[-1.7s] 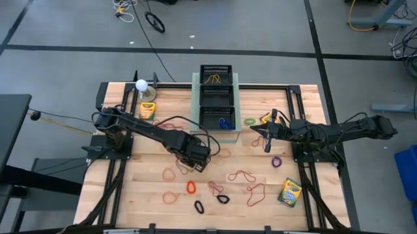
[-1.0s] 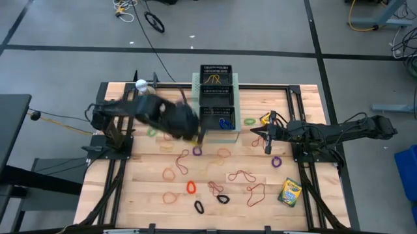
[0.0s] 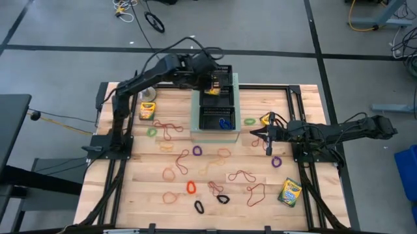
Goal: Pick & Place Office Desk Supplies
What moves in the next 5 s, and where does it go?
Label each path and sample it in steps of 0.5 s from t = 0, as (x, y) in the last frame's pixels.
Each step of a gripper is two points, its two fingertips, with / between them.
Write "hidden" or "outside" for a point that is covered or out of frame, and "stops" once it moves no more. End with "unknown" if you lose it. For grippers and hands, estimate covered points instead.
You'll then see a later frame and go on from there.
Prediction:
yellow crayon box: (212, 88) (214, 90) (216, 92) (217, 97) (217, 105) (218, 150) (223, 159) (227, 165) (230, 165) (232, 165) hidden
robot's left gripper: (207, 86)/(209, 86) (206, 89)/(209, 89) (212, 91)/(215, 91) (211, 86)/(213, 86) (210, 93)/(211, 96) (208, 153)/(209, 156) (215, 159)/(215, 162) (217, 162)/(216, 166) (219, 160)/(217, 170) (211, 162)/(211, 166) (201, 152)/(201, 153)
robot's right gripper: (250, 132)/(250, 132) (250, 133)/(250, 132) (249, 132)/(249, 132) (251, 121)/(251, 120) (248, 118)/(252, 108) (251, 146)/(251, 145) (250, 159)/(250, 159) (247, 162)/(247, 162) (247, 164)/(247, 159) (243, 164)/(244, 153) (231, 167)/(229, 154)

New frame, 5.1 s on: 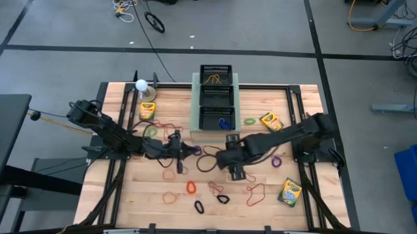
yellow crayon box: hidden hidden (223, 164) (224, 140) (225, 116) (227, 92) (227, 93) stops
robot's left gripper: (199, 150)/(199, 150) (196, 145)/(196, 145) (196, 138)/(196, 138) (196, 137)/(196, 138) (196, 139)/(196, 140) (196, 140)/(196, 140) (197, 141)/(197, 141) stops
robot's right gripper: (230, 166)/(228, 152) (233, 169)/(231, 159) (228, 166)/(229, 162) (215, 119)/(219, 117) (228, 85)/(231, 85) (228, 89)/(232, 89) (228, 90)/(232, 90) (229, 93)/(233, 93) (227, 94)/(233, 94) (225, 92)/(232, 92) (224, 86)/(235, 83)

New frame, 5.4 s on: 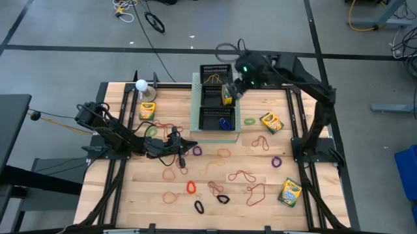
red rubber band: (242, 176) (242, 176) (242, 176) (242, 176) (242, 176) (242, 176) (238, 174) (233, 170) (219, 122) (209, 72) (209, 74)
robot's left gripper: (197, 143)/(197, 143) (197, 144)/(197, 144) (198, 150)/(198, 151) (199, 157)/(199, 158) (194, 158)/(194, 158) (195, 154)/(195, 155) (194, 156)/(195, 156) (195, 156)/(195, 156) stops
robot's right gripper: (236, 84)/(243, 79) (240, 99)/(240, 98) (240, 133)/(240, 133) (241, 148)/(241, 147) (243, 165)/(244, 162) (240, 175)/(241, 170) (241, 171)/(241, 171) (237, 168)/(237, 168) (219, 121)/(219, 121) (217, 55)/(217, 55) (212, 63)/(212, 63)

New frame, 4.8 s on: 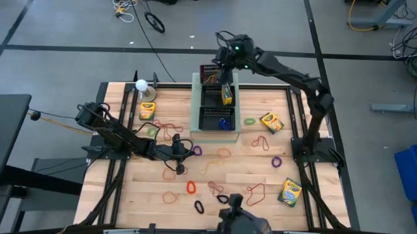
orange rubber band: (169, 175) (169, 175) (169, 175) (169, 175) (169, 175) (169, 175) (169, 175) (173, 159) (180, 132) (187, 105) (203, 76)
robot's left gripper: (195, 153)/(195, 154) (195, 153)/(195, 154) (196, 153)/(196, 154) (194, 155)/(194, 155) (186, 160)/(187, 162) (173, 168)/(172, 172) (169, 165)/(169, 171) (169, 169)/(169, 170) (183, 165)/(183, 165) (186, 106)/(186, 106) (201, 69)/(201, 69)
robot's right gripper: (212, 61)/(212, 61) (217, 66)/(217, 65) (227, 60)/(229, 55) (236, 87)/(236, 87) (240, 123)/(240, 123) (240, 135)/(240, 134) stops

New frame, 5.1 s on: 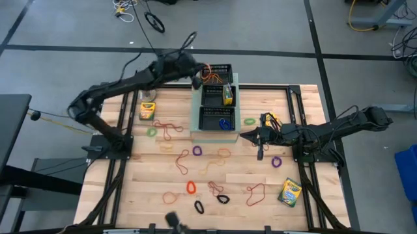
orange rubber band: (206, 71) (216, 72) (212, 77) stops
robot's left gripper: (205, 66)/(205, 66) (213, 67)/(214, 68) (207, 65)/(209, 69) (201, 83)/(201, 83) (198, 91)/(198, 92) (192, 109)/(192, 109) (196, 132)/(196, 132) (187, 132)/(187, 132) stops
robot's right gripper: (240, 135)/(240, 135) (240, 135)/(240, 135) (240, 136)/(240, 135) (240, 136)/(240, 135) (240, 141)/(241, 140) (241, 144)/(241, 144) (241, 146)/(241, 146) (252, 147)/(252, 147) (267, 166)/(270, 162) (272, 166)/(275, 162) (259, 165)/(259, 164)

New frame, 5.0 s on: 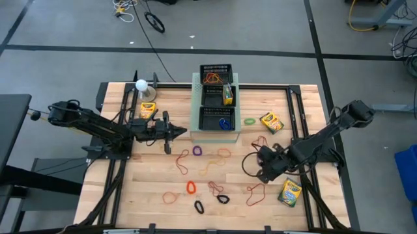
purple hair tie: hidden (240, 149) (230, 127) (221, 124) (212, 122) stops
robot's left gripper: (187, 130)/(187, 130) (187, 130)/(187, 130) (187, 130)/(187, 130) (187, 131)/(187, 131) (187, 133)/(187, 133) (188, 135)/(188, 135) (188, 125)/(188, 126) (188, 88)/(188, 88) (199, 71)/(199, 71) (200, 73)/(200, 73) (196, 73)/(196, 73)
robot's right gripper: (259, 165)/(259, 164) (240, 153)/(240, 153) (231, 132)/(231, 132) (218, 120)/(218, 119) (215, 120)/(216, 115) (232, 121)/(232, 119) (242, 137)/(242, 137) stops

